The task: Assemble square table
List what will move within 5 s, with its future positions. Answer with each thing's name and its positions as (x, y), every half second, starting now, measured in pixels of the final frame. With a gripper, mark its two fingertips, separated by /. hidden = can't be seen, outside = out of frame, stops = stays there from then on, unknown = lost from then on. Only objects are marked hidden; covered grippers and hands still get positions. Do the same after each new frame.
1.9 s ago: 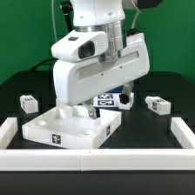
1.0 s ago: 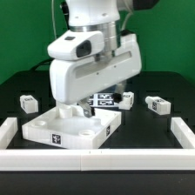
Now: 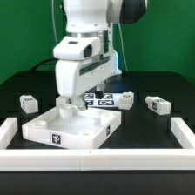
white square tabletop: (73, 127) (73, 127) (72, 127) (75, 128) (104, 130) (117, 132) (139, 134) (145, 136) stops
gripper: (84, 109)/(97, 100) (83, 121)/(96, 111) (88, 117)/(90, 116) (88, 117)/(89, 116) (110, 119)/(110, 118) (115, 120)/(115, 119) (135, 125)/(134, 124) (136, 125)/(135, 124) (136, 130)/(134, 120) (137, 131)/(134, 119) (137, 120)/(139, 110)

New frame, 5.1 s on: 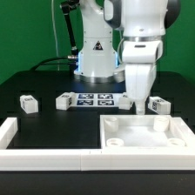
white table leg with tags: (158, 105) (158, 105) (158, 105) (158, 105) (158, 105) (158, 105) (158, 105) (159, 105) (158, 99) (156, 76) (157, 76)
gripper: (141, 114)/(145, 104) (172, 101)/(186, 95) (170, 102)/(190, 97) (162, 104)/(181, 99) (158, 105)/(177, 99) (155, 106)/(175, 100) (153, 107)/(173, 104) (158, 106)/(167, 105) (158, 106)/(167, 105) (153, 73)/(164, 71) (154, 76)/(165, 74)

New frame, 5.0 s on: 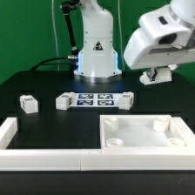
white table leg with tags: (157, 76) (161, 75) (162, 83) (177, 95) (175, 102) (160, 106) (168, 107) (173, 114) (176, 119) (177, 123) (178, 126)
gripper: (154, 76)/(165, 74) (156, 72)/(169, 71) (157, 76)/(170, 75) (161, 95)/(176, 90) (172, 98)/(187, 93) (149, 102)/(164, 99) (160, 103)/(176, 101) (166, 109)/(181, 106) (170, 116)/(185, 113) (170, 121)/(185, 119) (161, 123)/(193, 118)

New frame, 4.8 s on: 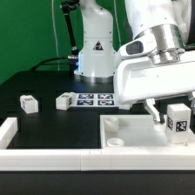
gripper: (167, 122)/(187, 119) (160, 124)/(193, 118) (162, 115)/outside (159, 116)/(193, 107) (161, 116)/outside (174, 119)/outside (179, 118)/outside (174, 119)/(193, 117) (171, 118)/(187, 120) (168, 115)/(176, 118) (171, 114)/(181, 118)

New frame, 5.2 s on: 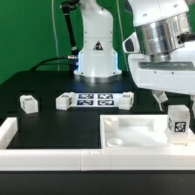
white table leg with tags: (178, 126) (179, 126) (177, 126) (175, 126) (173, 126) (175, 127) (176, 127) stops
gripper: (170, 111)/(193, 116) (165, 114)/outside (170, 117)/outside (172, 117)/(188, 118) (178, 116)/(187, 121) (172, 115)/outside (163, 118)/outside (164, 121)/outside (172, 120)/(190, 120) (173, 119)/(186, 122) (173, 119)/(183, 123)

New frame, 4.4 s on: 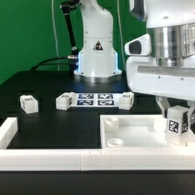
gripper: (172, 119)/(187, 122) (173, 119)/(183, 123) (163, 120)/outside (165, 124)/outside (171, 124)/(189, 123) (170, 122)/(186, 124) (176, 121)/(185, 126) (168, 120)/outside (165, 124)/outside (171, 124)/(191, 121) (170, 123)/(187, 122)

